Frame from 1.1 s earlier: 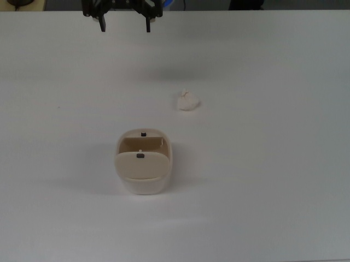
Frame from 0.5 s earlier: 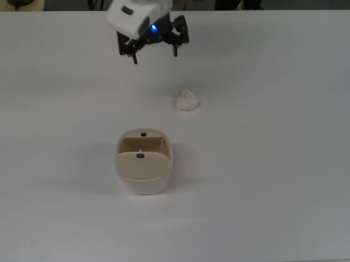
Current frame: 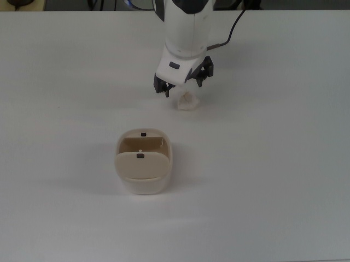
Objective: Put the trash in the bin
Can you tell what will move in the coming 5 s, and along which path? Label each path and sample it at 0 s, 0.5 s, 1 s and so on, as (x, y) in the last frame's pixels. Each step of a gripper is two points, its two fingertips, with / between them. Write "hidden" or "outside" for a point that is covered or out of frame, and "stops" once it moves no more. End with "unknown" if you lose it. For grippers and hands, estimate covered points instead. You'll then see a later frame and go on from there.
crumpled white paper ball: (188, 101) (188, 101) (189, 102) (190, 100) (151, 102) (148, 128) (147, 146) hidden hidden hidden hidden
gripper: (169, 94)/(199, 85) (177, 98)/(204, 88) (182, 108)/(201, 101) (186, 107)/(196, 105) (149, 113)/(160, 113) (145, 141)/(159, 143) (130, 140)/(163, 144) (121, 117)/(161, 123) (123, 80)/(162, 85) (115, 47)/(155, 52) (103, 29)/(145, 32)

